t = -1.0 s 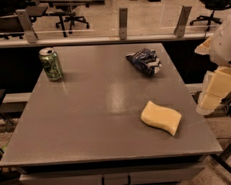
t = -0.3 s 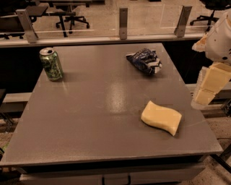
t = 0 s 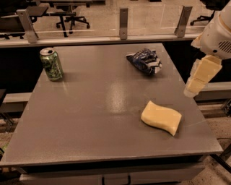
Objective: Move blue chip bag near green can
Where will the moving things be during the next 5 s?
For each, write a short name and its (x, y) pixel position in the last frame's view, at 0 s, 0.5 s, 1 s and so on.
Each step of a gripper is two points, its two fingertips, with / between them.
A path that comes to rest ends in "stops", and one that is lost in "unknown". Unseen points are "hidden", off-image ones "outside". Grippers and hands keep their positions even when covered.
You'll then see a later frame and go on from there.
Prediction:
blue chip bag: (145, 61) (145, 61) (145, 61) (145, 61) (145, 61) (145, 61) (141, 61) (128, 58) (113, 55) (100, 54) (90, 57)
robot gripper: (188, 94)/(192, 44) (178, 83)/(189, 42) (164, 74)/(181, 41) (152, 72)/(168, 44) (143, 73)/(157, 47) (142, 71)/(152, 51) (139, 67)/(143, 57) (130, 62)/(133, 54) (118, 58)/(121, 50) (105, 57)/(108, 50) (95, 59)/(98, 52)

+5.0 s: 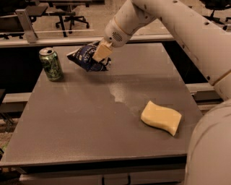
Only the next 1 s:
blue chip bag: (90, 57) (86, 61) (82, 64)
robot gripper: (95, 59)/(98, 52) (91, 63)/(93, 55) (86, 65)/(89, 57)

